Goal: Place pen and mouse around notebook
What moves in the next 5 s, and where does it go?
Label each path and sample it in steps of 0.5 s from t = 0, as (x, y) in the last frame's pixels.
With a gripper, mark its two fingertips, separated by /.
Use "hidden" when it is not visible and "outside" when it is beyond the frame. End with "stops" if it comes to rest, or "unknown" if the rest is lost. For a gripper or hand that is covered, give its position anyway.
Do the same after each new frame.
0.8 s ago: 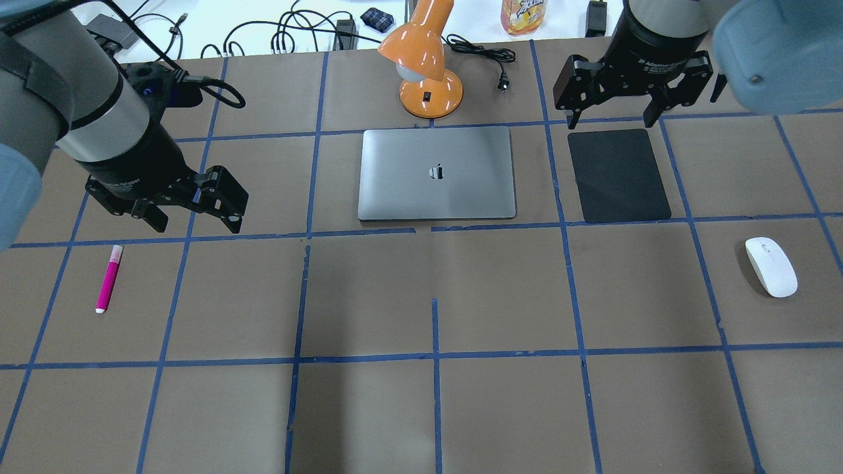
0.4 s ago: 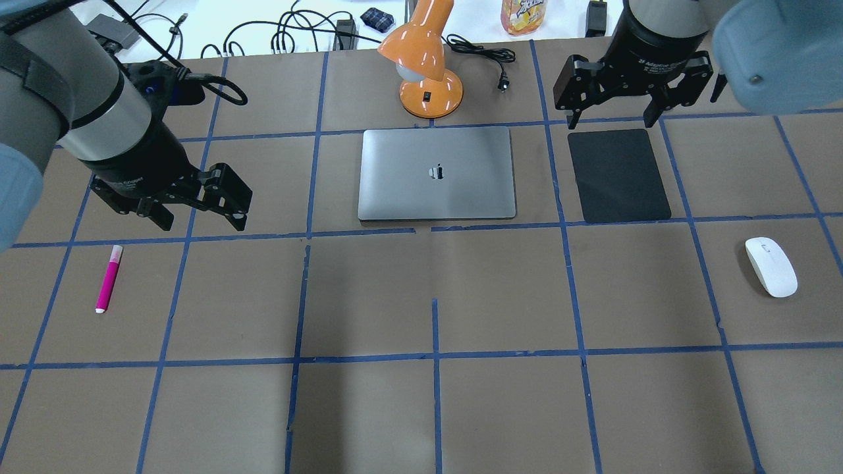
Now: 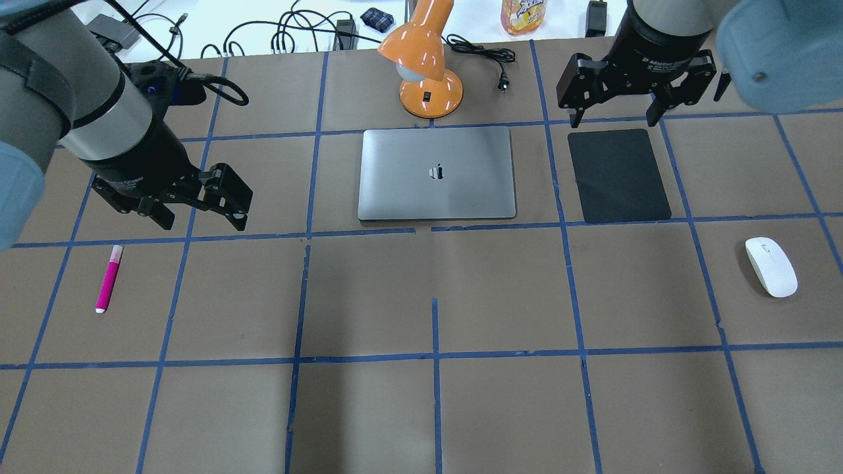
white computer mouse: (771, 266) (771, 266) (771, 266) (771, 266) (771, 266) (771, 266) (771, 265) (770, 258) (753, 236) (666, 186) (635, 176)
robot's left gripper: (174, 224)/(241, 225) (171, 223)/(237, 224) (140, 218)/(207, 215) (73, 237)/(134, 225) (39, 271)/(95, 260) (41, 275)/(93, 268) (61, 276)/(108, 270) (79, 284)/(123, 279) (91, 287)/(123, 284) (103, 287)/(116, 285) (98, 280)/(106, 279)
robot's right gripper: (577, 121)/(647, 120) (670, 109)/(741, 106) (781, 147)/outside (792, 209)/outside (758, 242)/(802, 234) (746, 259)/(789, 253) (743, 266)/(784, 261) (751, 264)/(781, 262) (730, 225)/(762, 224) (644, 179)/(675, 181) (614, 171)/(643, 173)

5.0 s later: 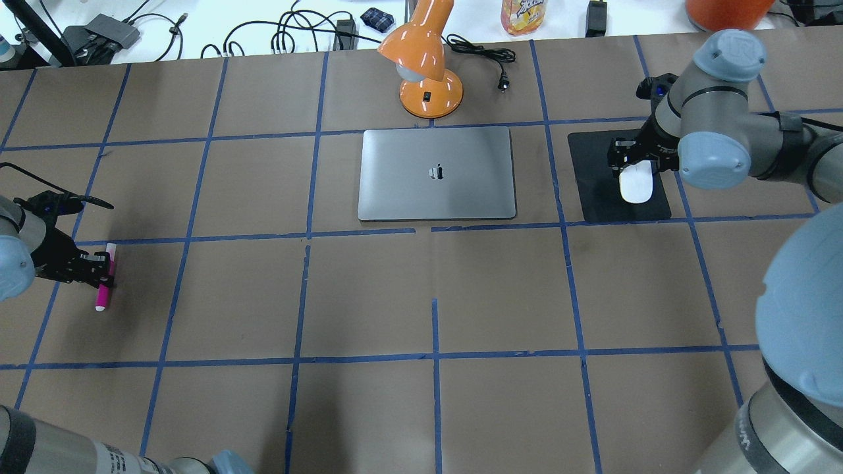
pink marker pen: (105, 276) (107, 245) (194, 228) (286, 214) (341, 221) (385, 239) (426, 256) (428, 265) stops
robot's left gripper: (98, 280)/(107, 279) (119, 241)/(128, 239) (201, 224)/(209, 219) (296, 222)/(302, 215) (369, 236)/(373, 228) (412, 252)/(414, 244) (429, 265)/(431, 257) (430, 272)/(432, 262) (430, 280)/(439, 246) (366, 249)/(393, 211) (286, 214)/(330, 189)
robot's right gripper: (614, 171)/(643, 173) (606, 167)/(634, 168) (603, 167)/(637, 167) (600, 145)/(650, 146) (577, 147)/(644, 149) (565, 140)/(638, 142) (571, 121)/(648, 122) stops

